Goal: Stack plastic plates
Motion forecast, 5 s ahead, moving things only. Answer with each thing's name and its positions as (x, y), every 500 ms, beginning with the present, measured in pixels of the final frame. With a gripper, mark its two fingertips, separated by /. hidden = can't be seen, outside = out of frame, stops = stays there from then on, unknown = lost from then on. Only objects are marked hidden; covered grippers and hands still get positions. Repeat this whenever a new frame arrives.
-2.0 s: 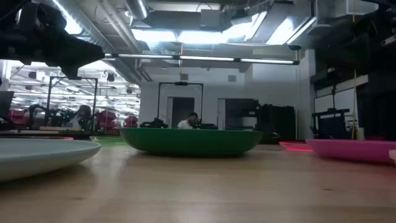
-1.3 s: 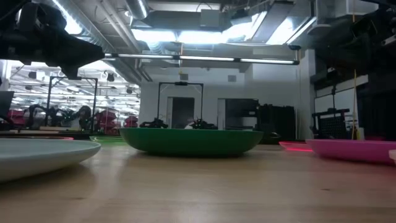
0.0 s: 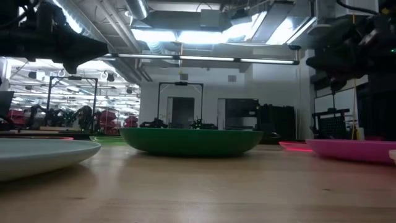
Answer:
dark green plate: (192, 141) (192, 141) (192, 141) (192, 141) (192, 141) (183, 141) (172, 142) (160, 142) (116, 122) (73, 102) (33, 103)
pale grey plate: (31, 157) (31, 157) (31, 157) (31, 157) (31, 157) (29, 157) (27, 156) (25, 155) (22, 155) (19, 155) (17, 154)
robot's left gripper: (107, 51)/(106, 48) (123, 59)/(123, 56) (133, 90)/(137, 84) (138, 117)/(146, 111) (133, 132)/(142, 126) (141, 137)/(147, 132) (145, 135)/(147, 133) (147, 133)/(147, 133) (165, 115)/(165, 115) (131, 79)/(130, 79) (22, 82)/(21, 81)
robot's right gripper: (307, 62)/(307, 62) (301, 75)/(301, 75) (300, 80)/(300, 80) (303, 82)/(303, 82) (304, 82)/(304, 82) (301, 79)/(301, 79) (299, 75)/(299, 75) (300, 82)/(300, 82) (301, 84)/(301, 84) stops

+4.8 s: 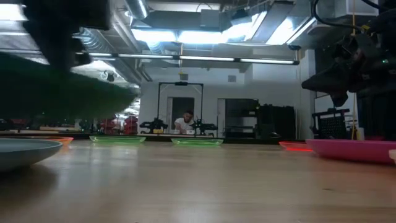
dark green plate: (46, 90) (12, 123) (15, 129) (14, 132) (14, 132) (14, 132) (14, 132) (14, 132) (16, 132) (20, 132) (31, 127)
pale grey plate: (17, 154) (17, 154) (17, 154) (17, 154) (17, 154) (17, 154) (17, 154) (17, 154) (18, 155) (20, 157) (28, 154)
robot's left gripper: (62, 80)/(62, 79) outside outside outside outside (113, 7)/outside outside outside stops
robot's right gripper: (303, 85)/(303, 85) (303, 86)/(303, 86) (302, 85)/(302, 86) (303, 85)/(303, 85) (303, 85)/(303, 85) (303, 83)/(303, 83) (306, 52)/(306, 52) (311, 46)/(311, 46) (305, 52)/(305, 52) (305, 61)/(305, 61) (305, 62)/(305, 62)

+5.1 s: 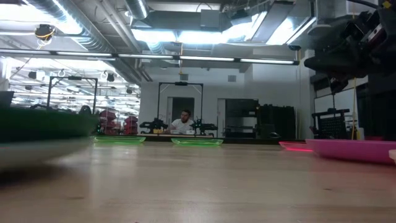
dark green plate: (34, 126) (45, 129) (59, 135) (69, 135) (92, 134) (133, 131) (168, 133) (173, 135) stops
pale grey plate: (31, 152) (41, 159) (57, 165) (67, 163) (92, 158) (139, 150) (170, 148) (175, 149) stops
robot's left gripper: outside outside outside outside outside (50, 145)/(50, 145) (124, 142)/(121, 146) (105, 115)/(87, 128) (79, 43)/(65, 42) (134, 41)/(128, 36) (151, 32)/(147, 27)
robot's right gripper: (305, 62)/(305, 62) (305, 63)/(305, 63) (305, 64)/(305, 64) (306, 68)/(306, 68) (306, 68)/(306, 68) (306, 68)/(306, 68) (308, 68)/(308, 68) (307, 68)/(307, 68) (309, 50)/(303, 60) (300, 54)/(299, 60) (307, 91)/(306, 94)

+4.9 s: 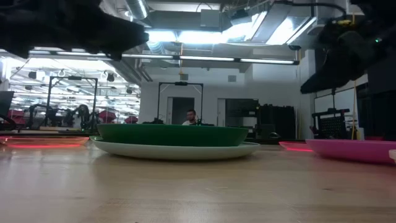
magenta plate: (363, 151) (363, 151) (363, 151) (362, 151) (362, 151) (362, 151) (361, 151) (361, 151) (355, 151) (334, 145) (313, 120)
robot's left gripper: (148, 36)/(144, 30) (156, 44)/(152, 40) (156, 42)/(152, 38) (161, 40)/(157, 34) (161, 46)/(157, 40) stops
robot's right gripper: (302, 86)/(302, 89) (332, 107)/(335, 110) (353, 123)/(355, 125) (352, 134)/(354, 135) (355, 138)/(357, 139) (357, 136)/(359, 138) (349, 135)/(352, 134) (352, 146)/(354, 146) (354, 149)/(354, 149) (329, 138)/(329, 138) (310, 109)/(310, 109)

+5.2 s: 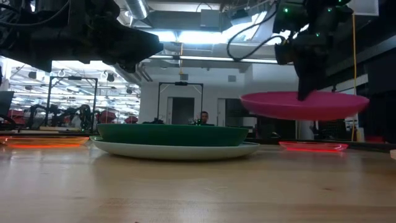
magenta plate: (304, 106) (265, 107) (226, 107) (187, 108) (179, 114) (173, 128) hidden hidden hidden hidden hidden
robot's right gripper: (301, 97)/(301, 97) (266, 85)/(266, 85) (228, 96)/(228, 96) (209, 112)/(209, 112) (204, 116)/(205, 117) (210, 97)/(214, 105) (257, 75)/(257, 83) (323, 68)/(320, 80) (352, 106)/(347, 114) (384, 119)/(374, 127) outside

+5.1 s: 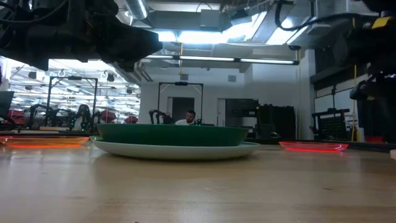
peach plate: (394, 156) (394, 156) (392, 157) (378, 165) (357, 92) (286, 65) (212, 98) (182, 112) (179, 126) hidden hidden
robot's right gripper: outside outside outside outside (355, 116)/(355, 116) (275, 97)/(275, 97) (231, 101)/(231, 101) (208, 111)/(208, 111) (203, 120)/(206, 122) (241, 95)/(246, 96) (284, 116)/(288, 114)

